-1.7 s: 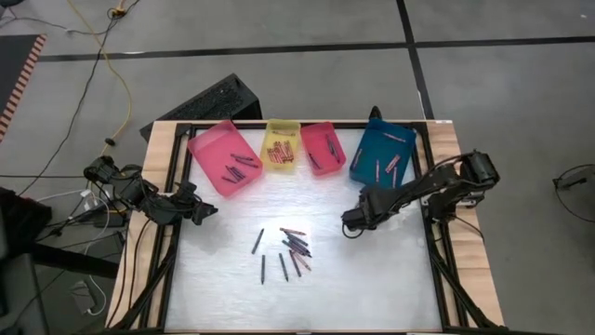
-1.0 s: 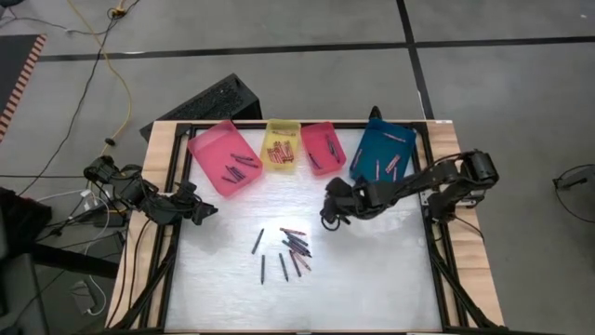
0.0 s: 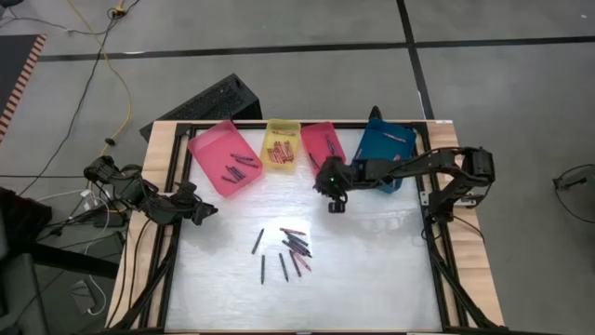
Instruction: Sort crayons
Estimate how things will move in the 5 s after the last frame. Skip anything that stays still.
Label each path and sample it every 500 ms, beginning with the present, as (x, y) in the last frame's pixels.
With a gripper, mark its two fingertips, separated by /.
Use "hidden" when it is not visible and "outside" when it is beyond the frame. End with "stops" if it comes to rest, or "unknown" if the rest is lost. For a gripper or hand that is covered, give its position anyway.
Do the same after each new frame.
purple crayon: (325, 184) (321, 183) (317, 182) (313, 181) (314, 181) (314, 179) (306, 174) (281, 167) (248, 160) (234, 156) (232, 157)
robot's right gripper: (320, 189)/(320, 184) (315, 188)/(314, 184) (312, 187)/(310, 183) (317, 189)/(316, 185) (321, 190)/(320, 186) (323, 190)/(323, 189) (313, 189)/(313, 189) (274, 181)/(274, 181) (242, 158)/(242, 158) (225, 154)/(225, 153) (231, 151)/(231, 150)

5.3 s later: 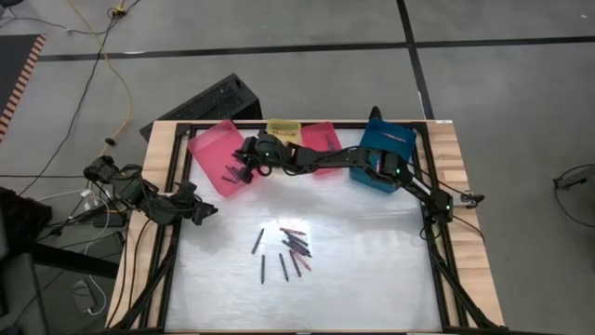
robot's right gripper: (235, 153)/(237, 150) (246, 164)/(249, 157) (274, 219)/(276, 211) (278, 224)/(281, 217) (280, 230)/(282, 223) (281, 232)/(283, 226) (283, 229)/(283, 228) (278, 223)/(278, 223) (295, 179)/(296, 179) (355, 149)/(355, 149) (377, 152)/(378, 152)

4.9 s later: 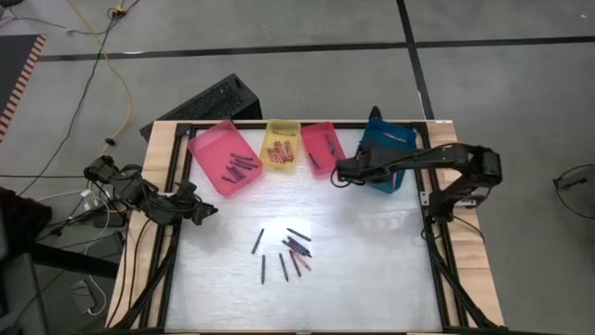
robot's right gripper: (376, 152)/(377, 152) (380, 148)/(381, 148) (380, 144)/(383, 144) (355, 135)/(358, 135) (312, 183)/(314, 180) (293, 243)/(294, 239) (294, 243)/(296, 239) (299, 239)/(301, 234) (300, 237)/(302, 232) (305, 237)/(306, 234) (305, 237)/(305, 237)

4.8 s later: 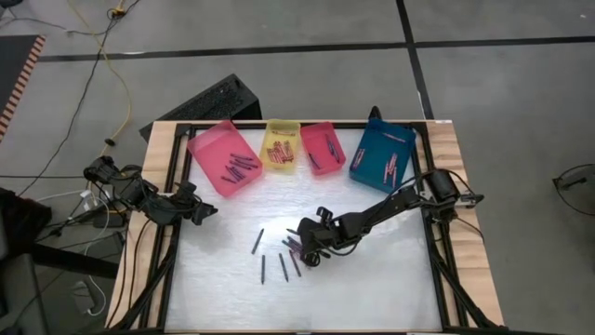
dark green crayon: (298, 234) (297, 226) (295, 211) (298, 170) hidden hidden hidden (323, 154) stops
robot's right gripper: (307, 236)/(307, 235) (303, 232)/(303, 232) (298, 216)/(298, 216) (298, 172)/(298, 172) (323, 139)/(323, 139) (323, 151)/(323, 150) (321, 152)/(324, 150) (301, 136)/(304, 133) (283, 187)/(285, 182) (284, 245)/(286, 241) (284, 243)/(286, 238)

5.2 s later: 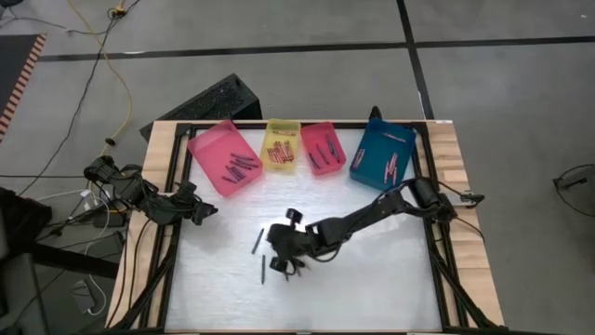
dark green crayon: (258, 241) (258, 241) (258, 241) (258, 241) (258, 240) (258, 239) (254, 233) (249, 227) hidden hidden hidden
robot's right gripper: (268, 240)/(270, 235) (257, 232)/(256, 227) (256, 227)/(254, 223) (255, 235)/(253, 231) (256, 238)/(254, 235) (262, 241)/(260, 237) (262, 234)/(262, 233) (246, 221)/(246, 220) (253, 185)/(253, 185) (269, 161)/(269, 161) (304, 131)/(304, 131)

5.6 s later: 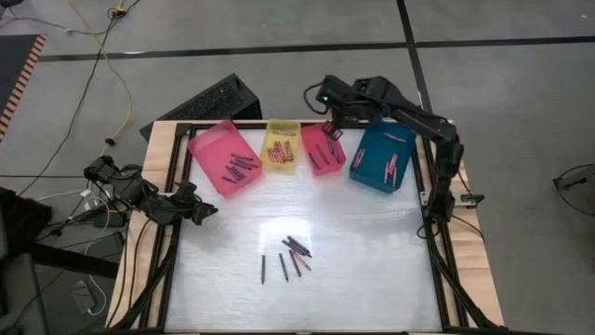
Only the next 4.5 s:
robot's right gripper: (342, 111)/(342, 110) (327, 122)/(327, 122) (320, 145)/(321, 145) (321, 147)/(324, 146) (307, 142)/(311, 140) (300, 219)/(301, 214) (303, 244)/(306, 239) (304, 259)/(307, 255) (306, 261)/(308, 256) (310, 251)/(313, 246)

